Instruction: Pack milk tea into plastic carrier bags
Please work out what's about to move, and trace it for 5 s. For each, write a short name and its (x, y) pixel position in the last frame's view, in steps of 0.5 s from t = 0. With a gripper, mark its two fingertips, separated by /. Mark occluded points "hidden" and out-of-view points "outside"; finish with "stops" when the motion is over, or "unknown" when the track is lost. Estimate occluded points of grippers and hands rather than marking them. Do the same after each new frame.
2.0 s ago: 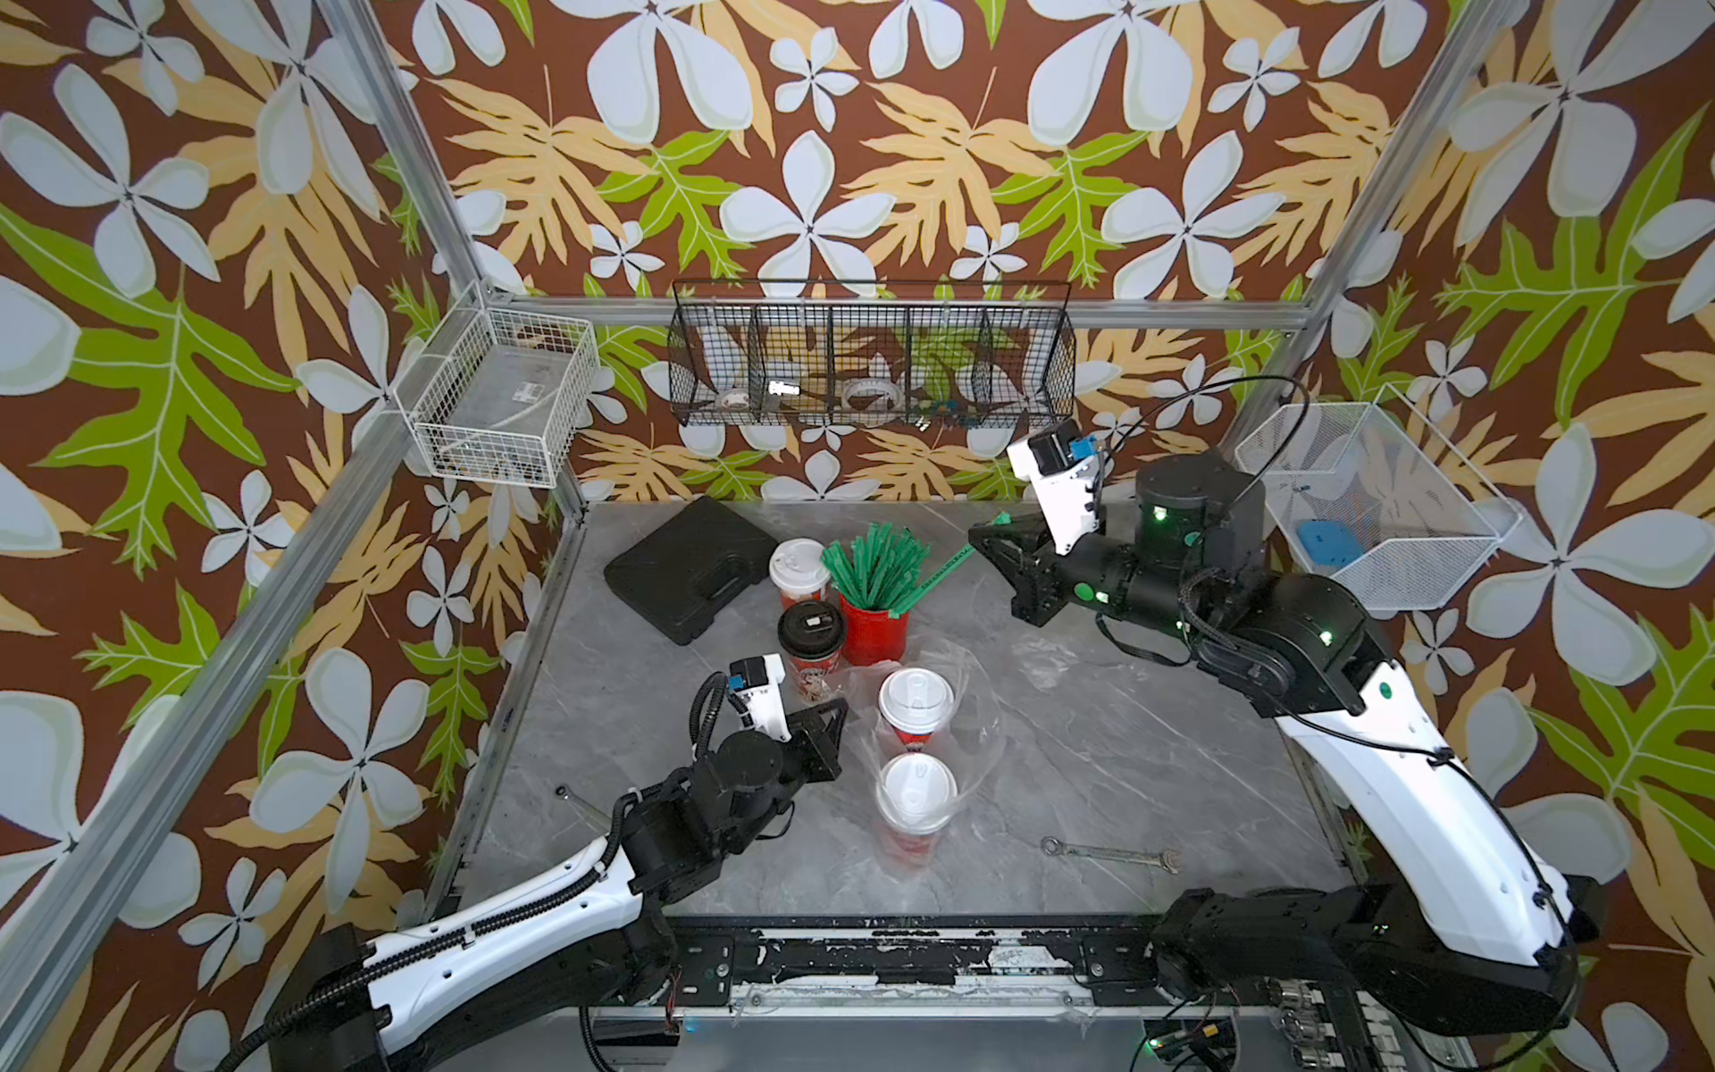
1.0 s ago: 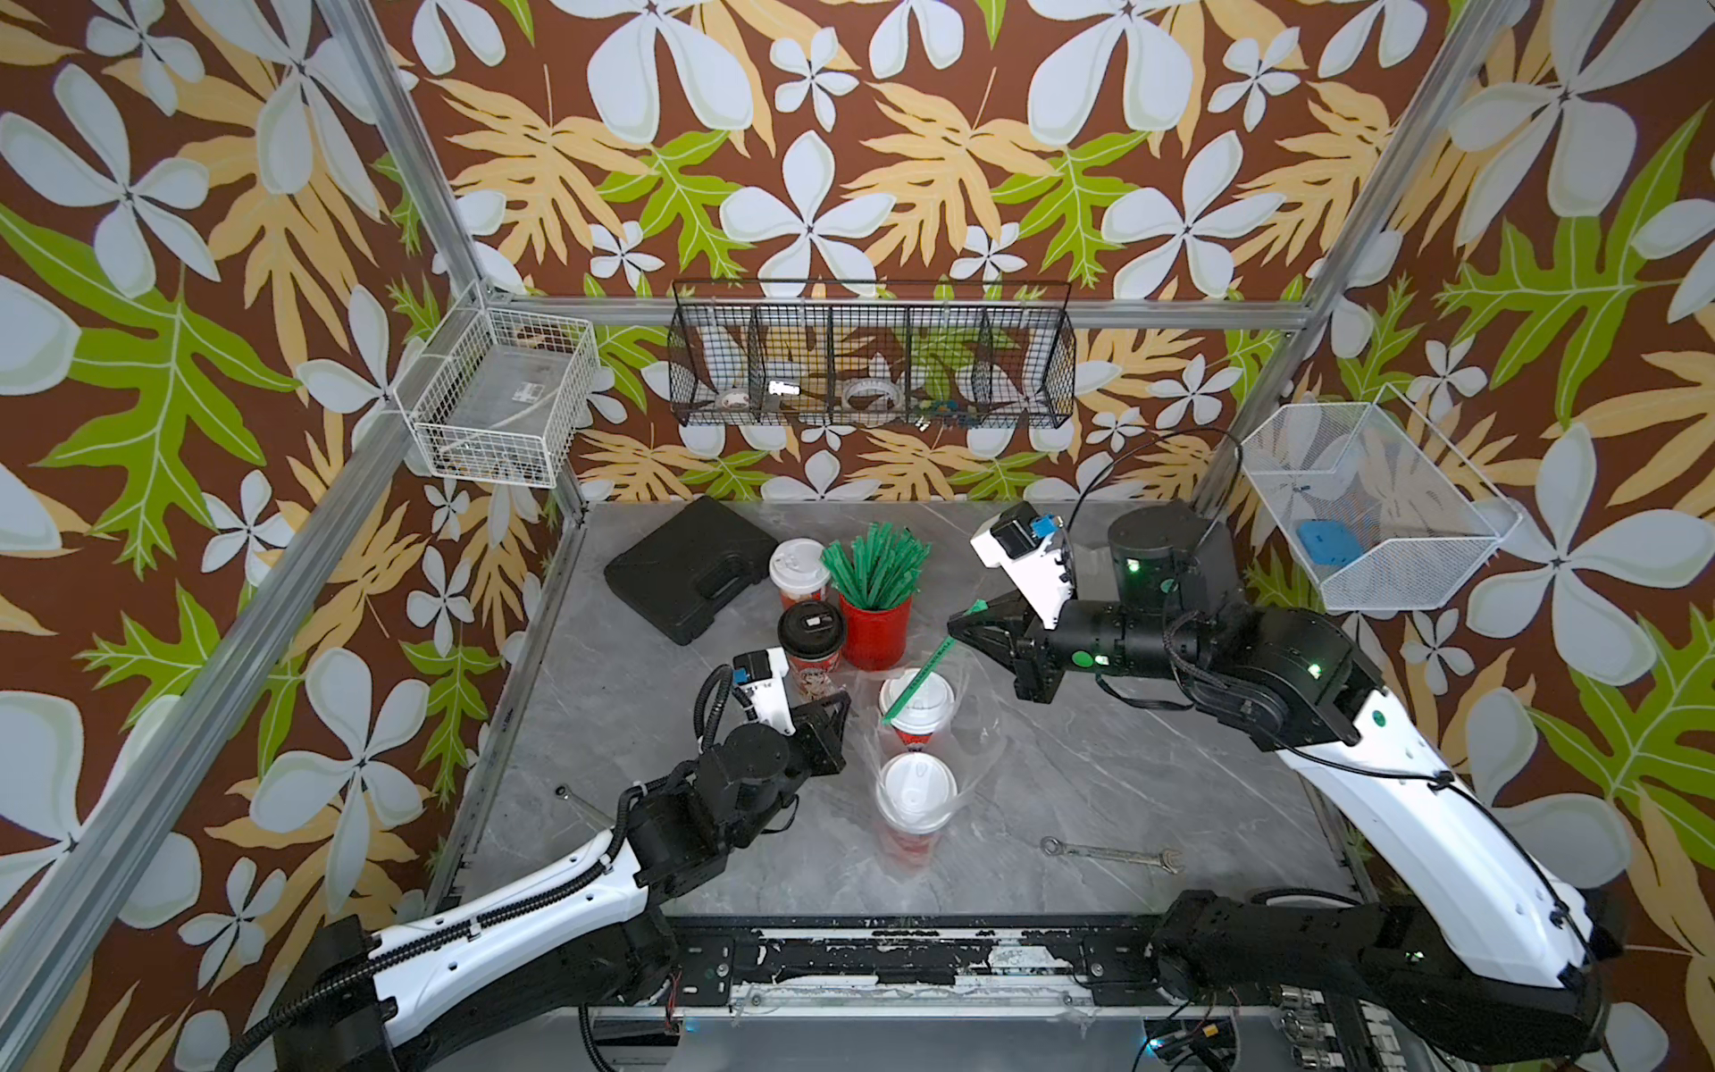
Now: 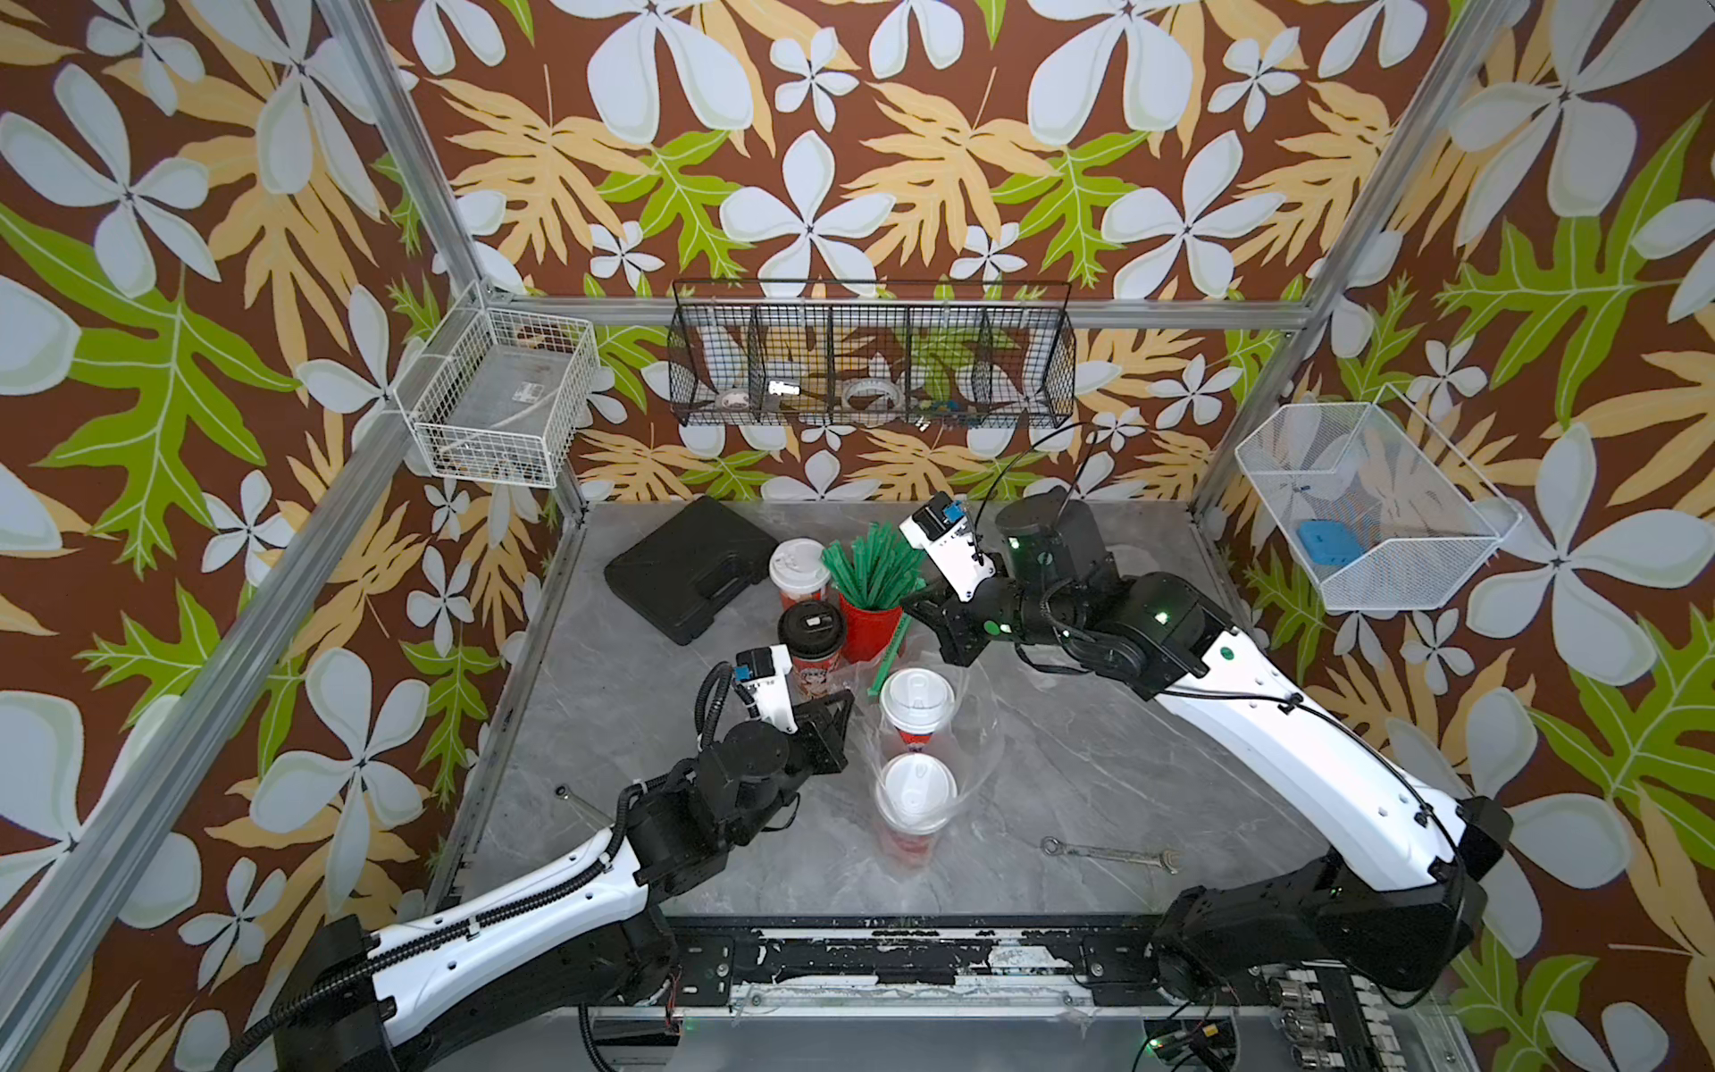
green wrapped straw: (892, 651) (894, 660) (903, 678) stops
robot's right gripper: (902, 606)/(904, 604) (897, 609)/(899, 607) (907, 634)/(909, 632) (901, 657)/(903, 654) (881, 654)/(914, 626) (896, 629)/(899, 627) (899, 659)/(902, 657) (886, 594)/(919, 571) (841, 558)/(856, 547) (832, 600)/(853, 582) (844, 596)/(859, 585)

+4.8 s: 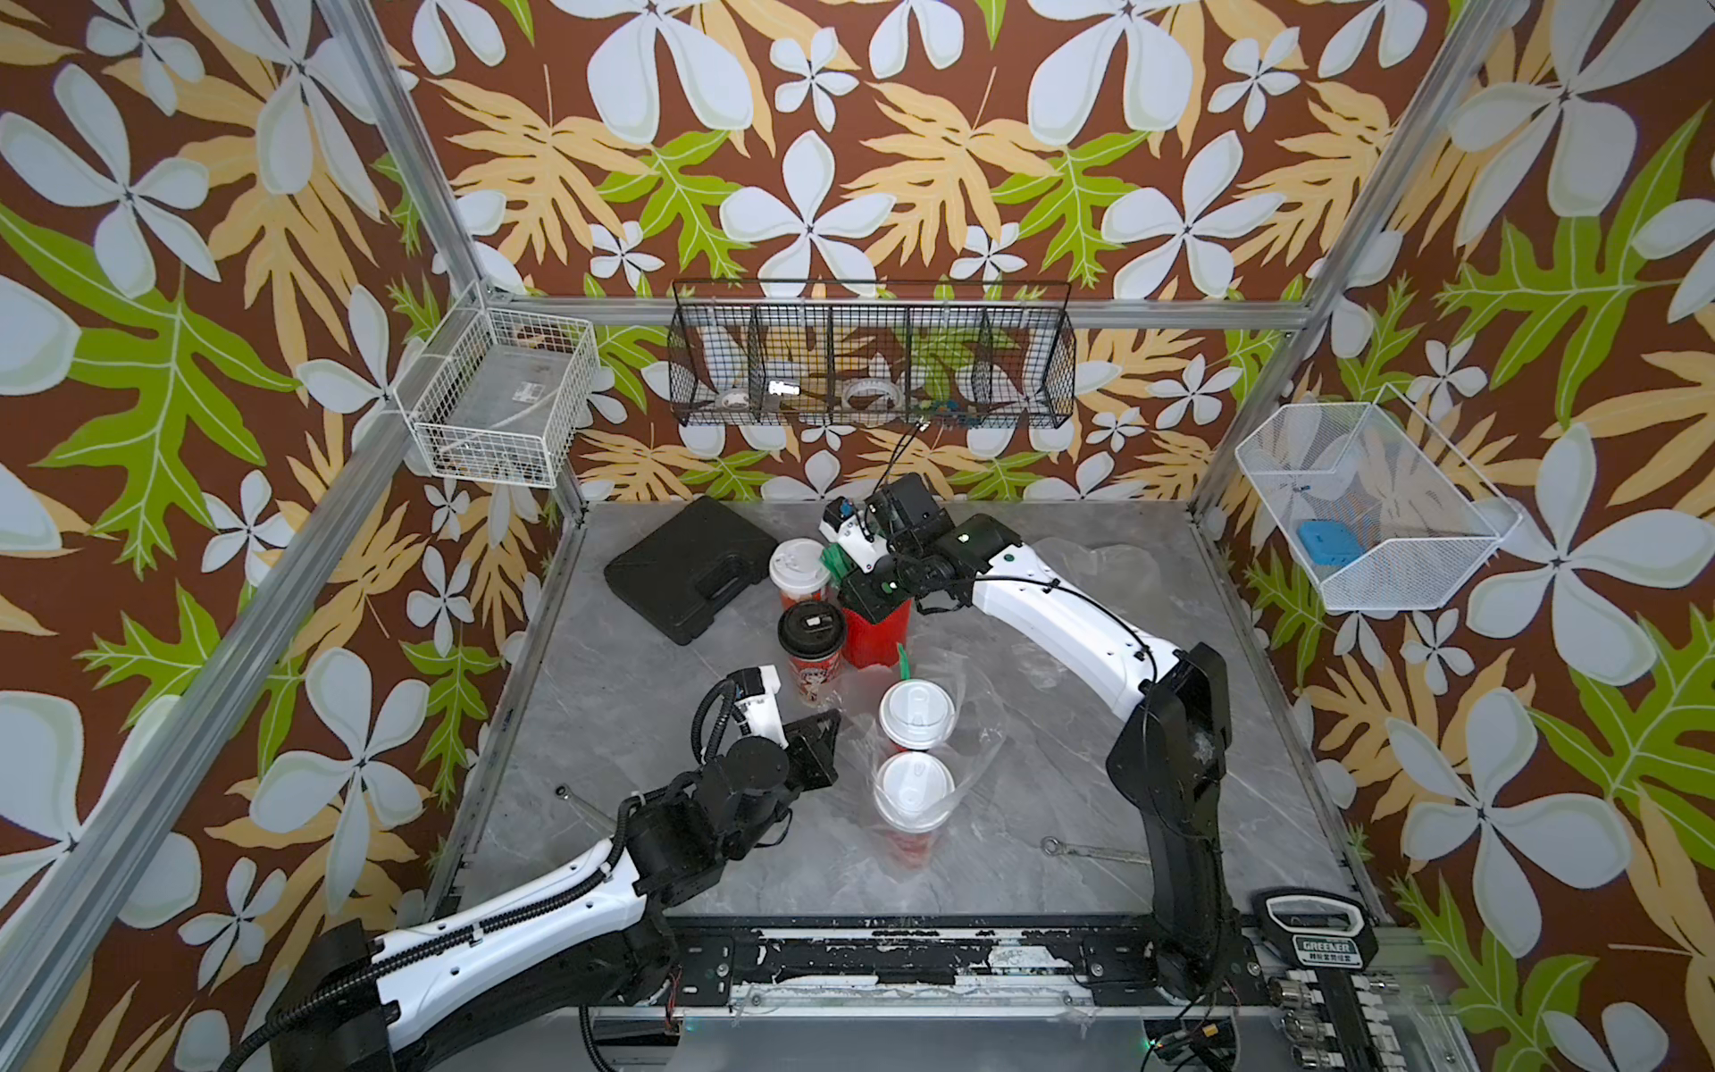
green wrapped straw: hidden hidden hidden (867, 584) (890, 568) (927, 565) (923, 632) (917, 699) (908, 726) (903, 749) (905, 786)
robot's right gripper: (840, 601)/(857, 587) (849, 587)/(858, 581) (848, 586)/(851, 583) (862, 566)/(864, 564) (894, 525)/(896, 524) (948, 519)/(951, 518) (942, 600)/(944, 598) (940, 655)/(941, 653) (925, 680)/(926, 678) (914, 704)/(915, 703) (907, 753)/(908, 751)

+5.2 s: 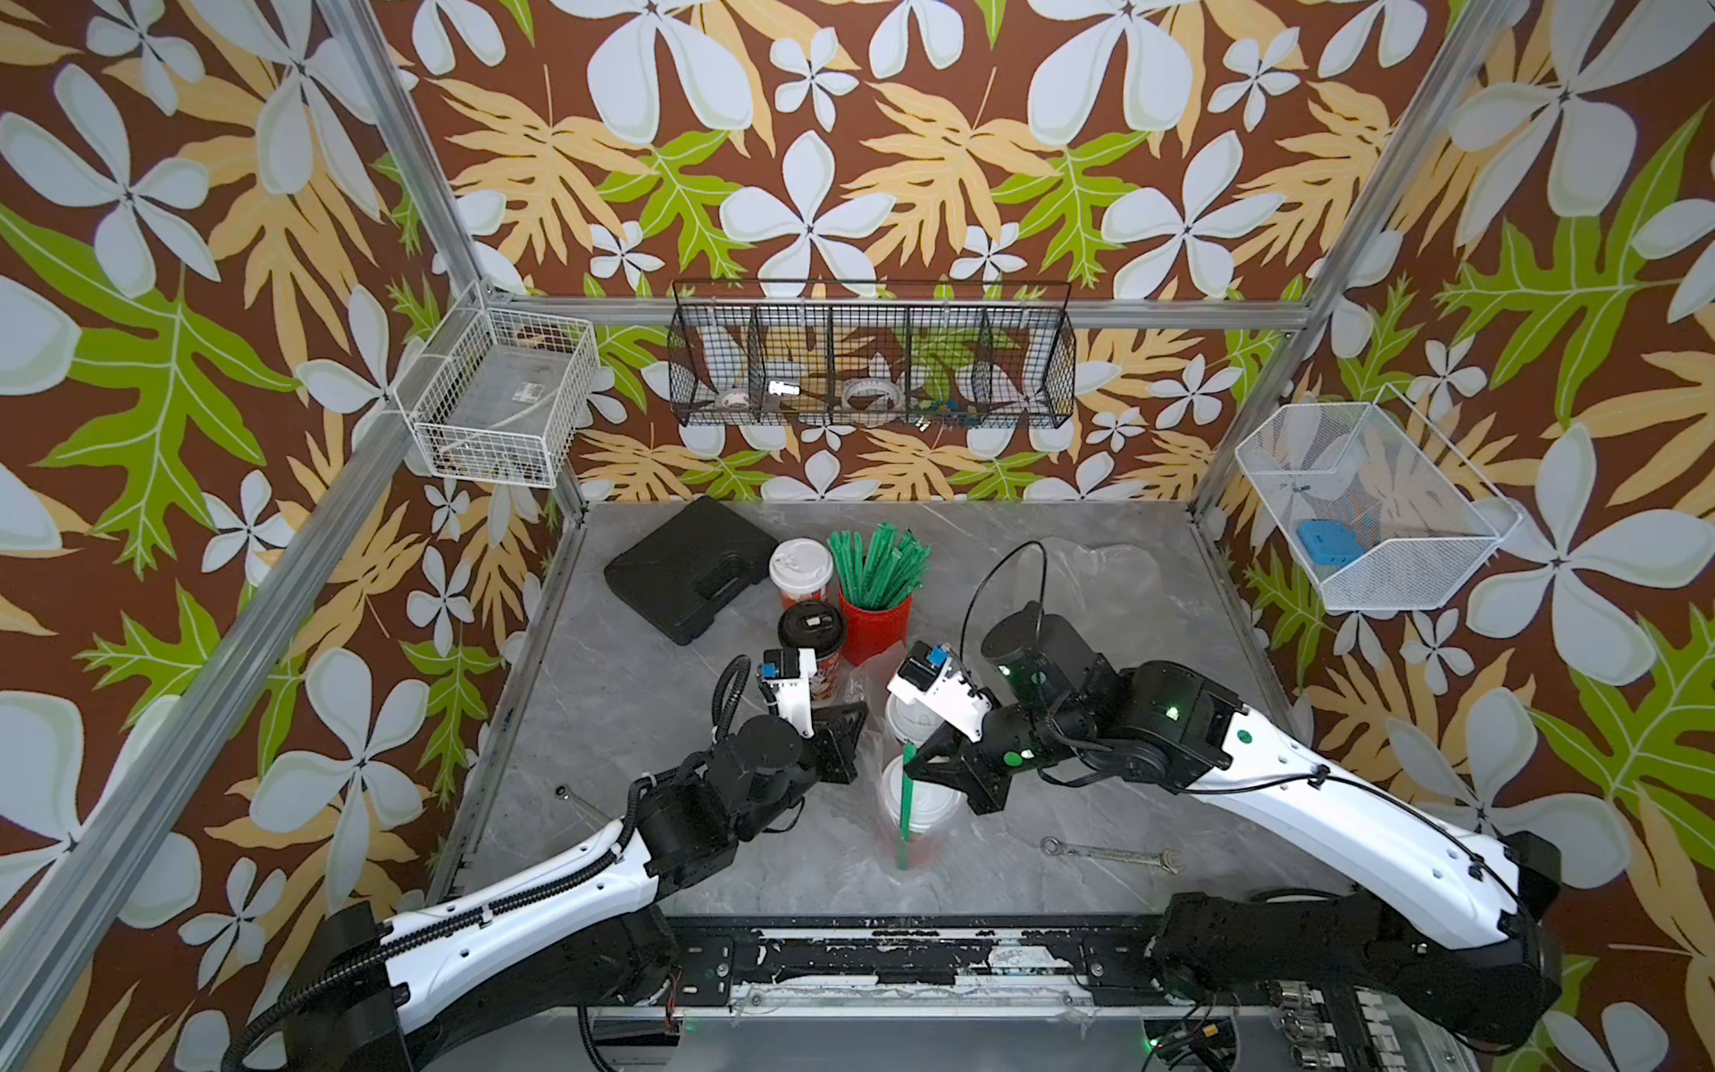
robot's left gripper: (864, 708)/(866, 708) (866, 707)/(869, 707) (864, 708)/(867, 708) (863, 710)/(866, 710) (864, 709)/(867, 709) (864, 709)/(867, 710) (864, 712)/(867, 712) (864, 713)/(866, 713) (866, 714)/(869, 714) (879, 704)/(881, 704) (918, 675)/(920, 675)
robot's right gripper: (908, 774)/(909, 772) (897, 790)/(912, 752) (873, 773)/(882, 741) (879, 806)/(879, 804) (910, 755)/(926, 718) (964, 739)/(1007, 711) (931, 746)/(954, 733) (935, 728)/(942, 724) (938, 751)/(945, 746) (934, 731)/(935, 730) (957, 690)/(958, 689)

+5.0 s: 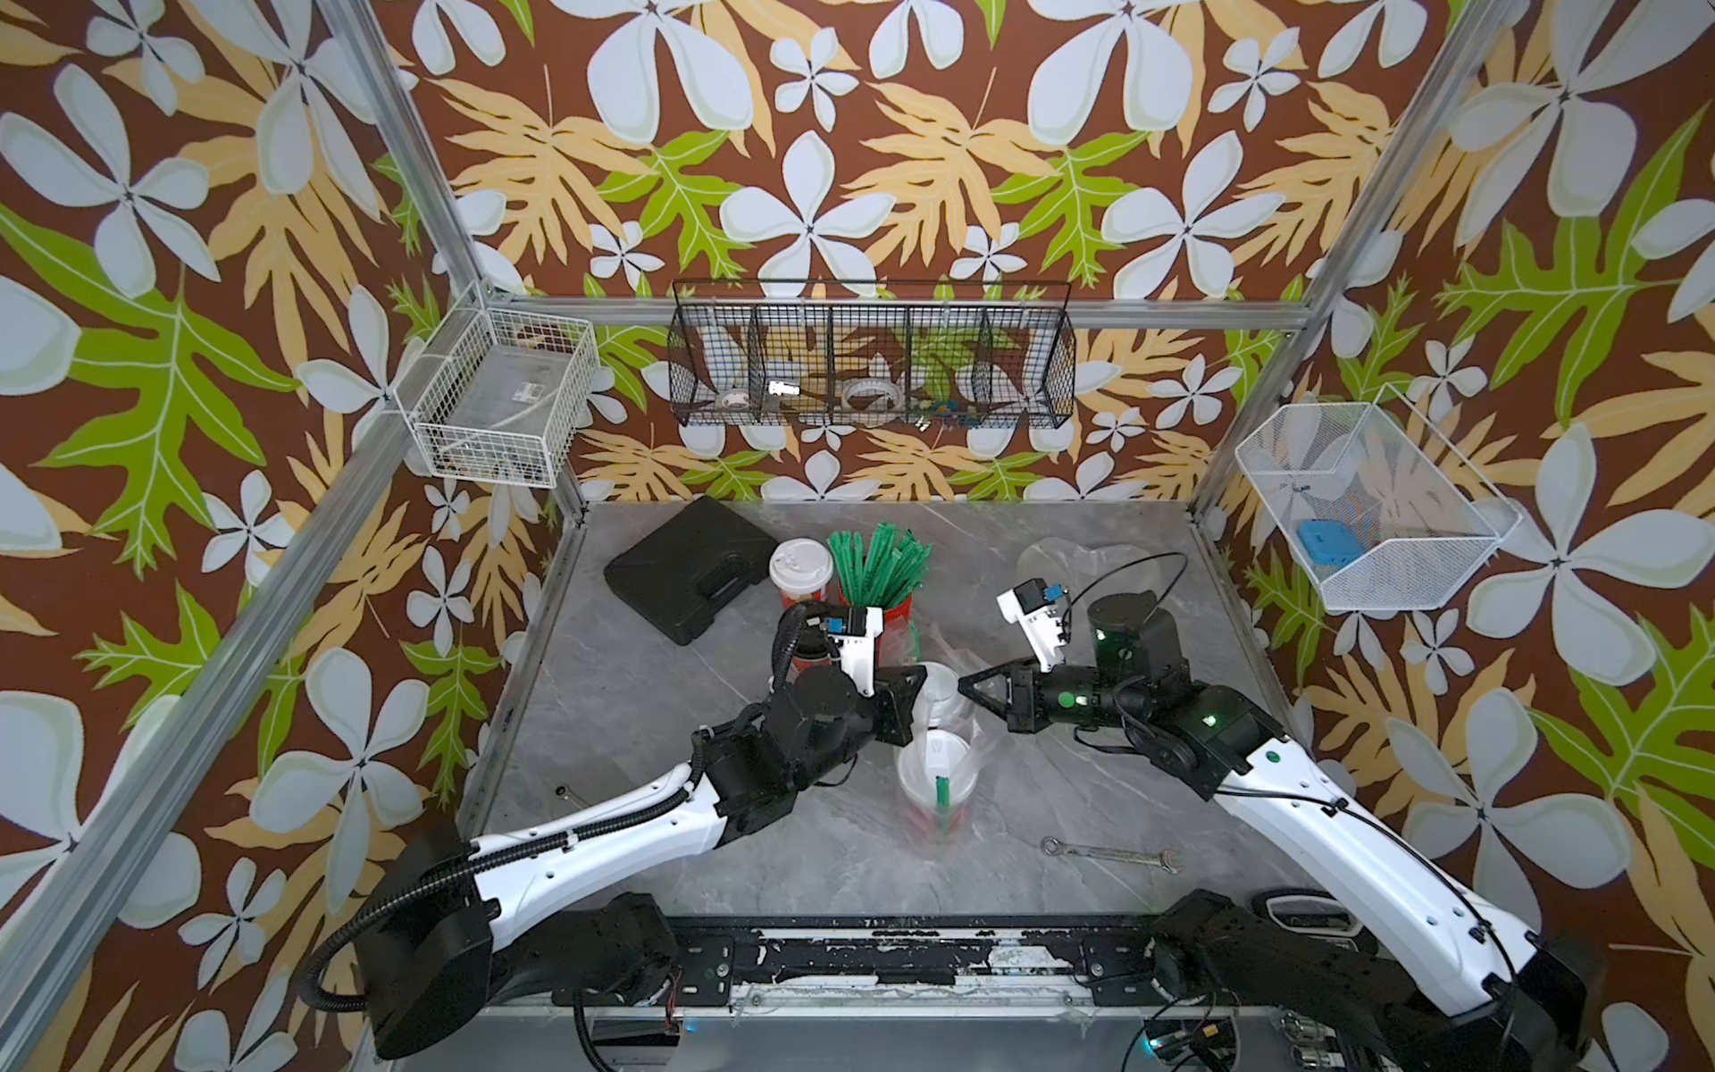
green wrapped straw: (919, 667) hidden hidden hidden (984, 512) stops
green wrapped straw: (941, 801) (957, 730) (968, 669) (978, 610) (981, 595) (983, 599) stops
milk tea cup with white lid: (935, 710) (965, 667) (970, 615) (970, 562) (975, 549) stops
milk tea cup with white lid: (938, 783) (975, 717) (975, 663) (965, 602) (975, 592) stops
clear plastic carrier bag: (941, 734) (978, 683) (978, 631) (973, 578) (978, 568) stops
robot's left gripper: (922, 671)/(925, 671) (984, 615)/(987, 616) (989, 559)/(992, 559) (990, 508)/(993, 509) (965, 486)/(967, 486) (961, 488)/(972, 488) (944, 496)/(981, 498) (930, 499)/(988, 504) (934, 478)/(994, 485) (922, 474)/(981, 487) (903, 504)/(955, 523)
robot's right gripper: (959, 687)/(960, 686) (996, 635)/(997, 635) (1007, 575)/(1008, 576) (991, 518)/(992, 518) (977, 500)/(978, 501) (979, 504)/(981, 505) (983, 523)/(1014, 528) (997, 523)/(1045, 526) (1032, 518)/(1089, 521) (1065, 595)/(1133, 601) (1060, 669)/(1126, 677)

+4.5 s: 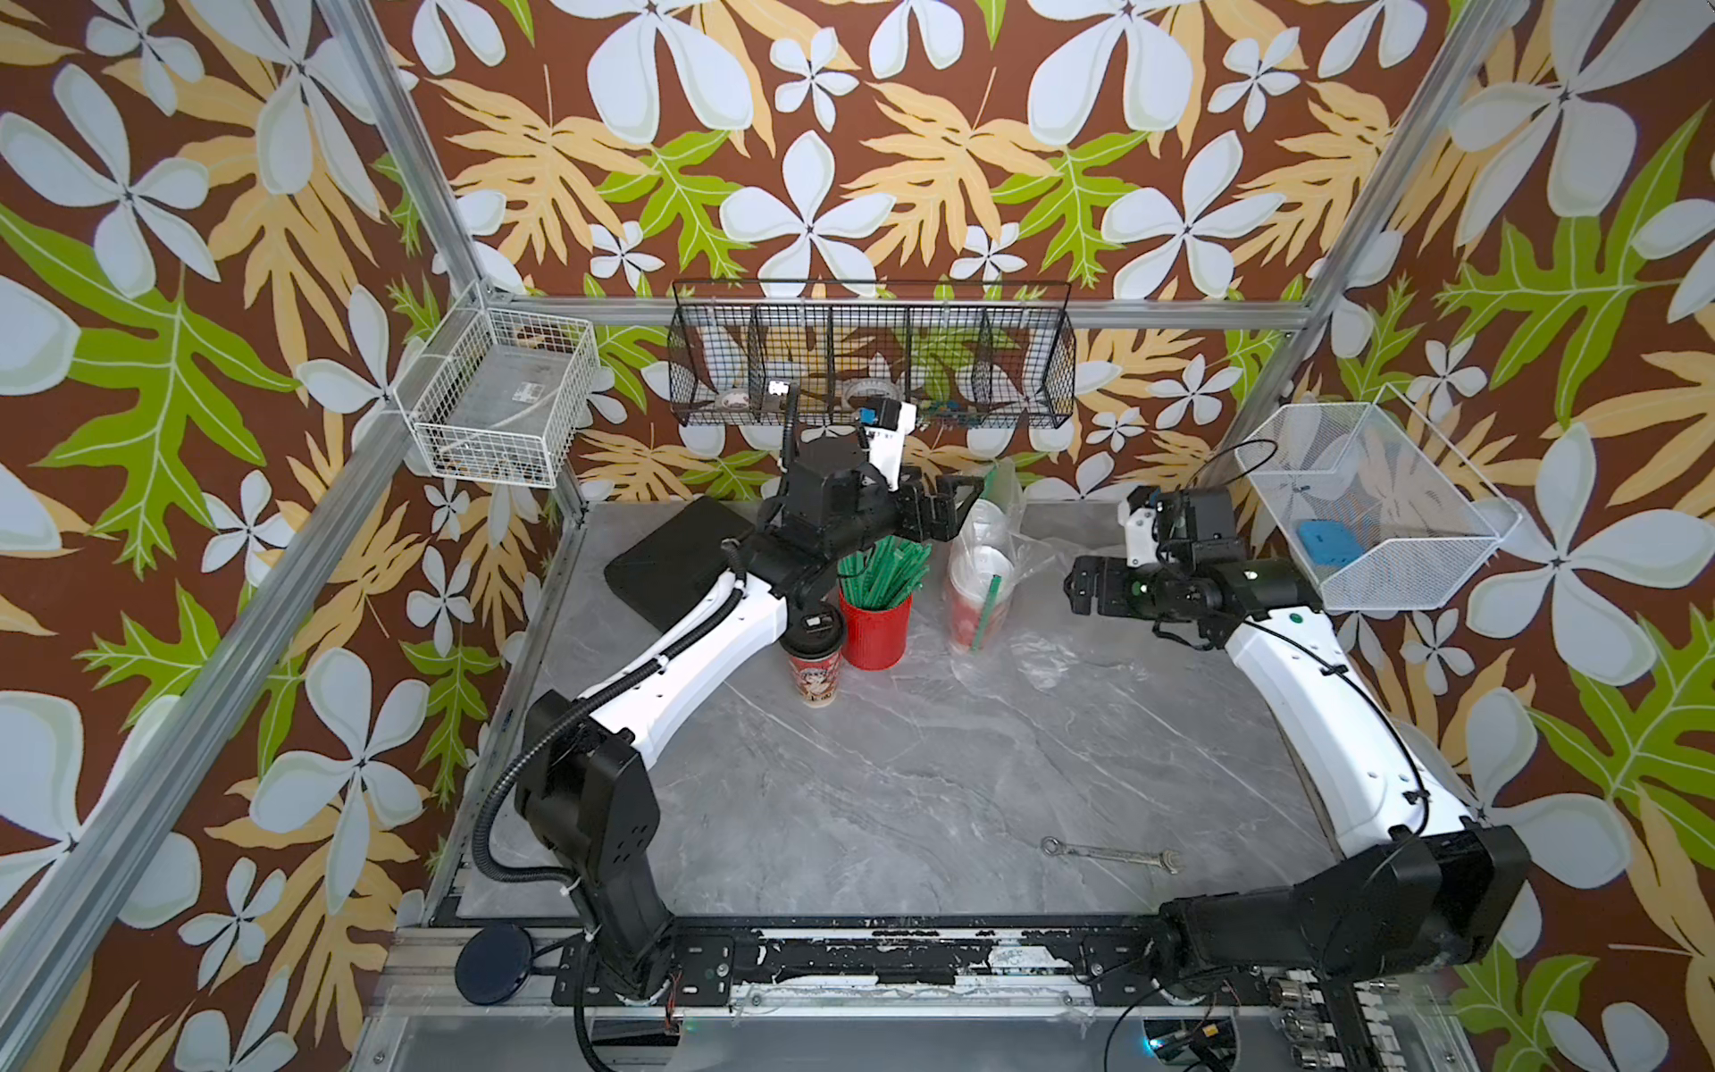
clear plastic carrier bag: (1080, 611) (1080, 611) (1080, 611) (1078, 618) (1072, 655) (1053, 704) (1027, 757) (1004, 789) (975, 780) (944, 757) (917, 737)
robot's left gripper: (923, 472)/(982, 484) (903, 503)/(956, 522) (910, 514)/(960, 530) (913, 515)/(961, 530) (912, 523)/(959, 538) (912, 527)/(957, 543) (907, 535)/(952, 550) (892, 536)/(939, 553) (862, 541)/(918, 561) (802, 616)/(856, 629) (794, 734)/(836, 729)
robot's right gripper: (1066, 585)/(1135, 591) (1060, 669)/(1126, 677) (1047, 647)/(1106, 652) (1035, 668)/(1090, 673) (1018, 700)/(1070, 703) (1000, 739)/(1046, 737) (956, 770)/(982, 764) (927, 788)/(936, 784) (909, 758)/(911, 758) (902, 725)/(903, 724) (902, 704)/(903, 704)

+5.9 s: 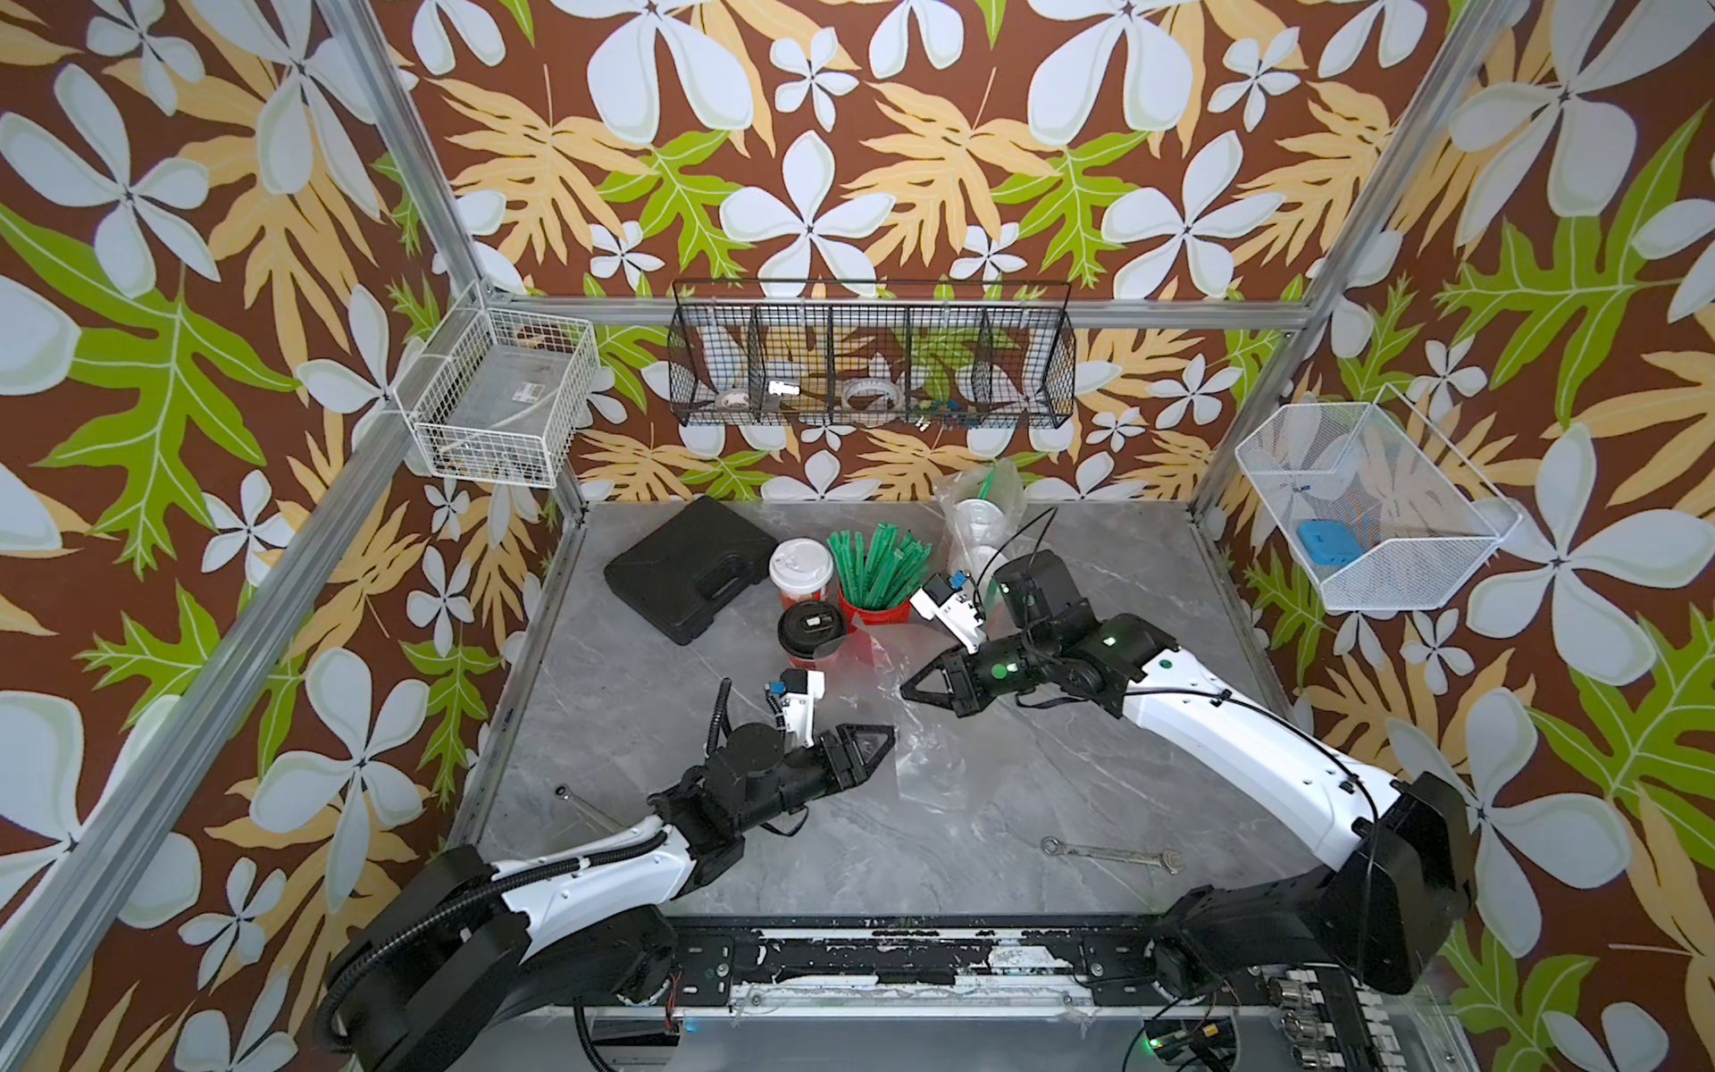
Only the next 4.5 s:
clear plastic carrier bag: (898, 718) (895, 713) (897, 710) (885, 718) (784, 765) (711, 804) (708, 819) stops
robot's left gripper: (876, 740)/(896, 732) (879, 726)/(888, 723) (886, 718)/(887, 718) (865, 687)/(868, 687) (776, 750)/(779, 750) (705, 739)/(709, 738) (707, 749)/(711, 749) stops
robot's right gripper: (903, 694)/(903, 694) (908, 692)/(909, 691) (915, 691)/(916, 690) (933, 673)/(972, 650) (905, 622)/(954, 599) (813, 633)/(862, 598) (793, 640)/(839, 601) (794, 642)/(832, 606) (788, 643)/(821, 610) (791, 644)/(820, 615)

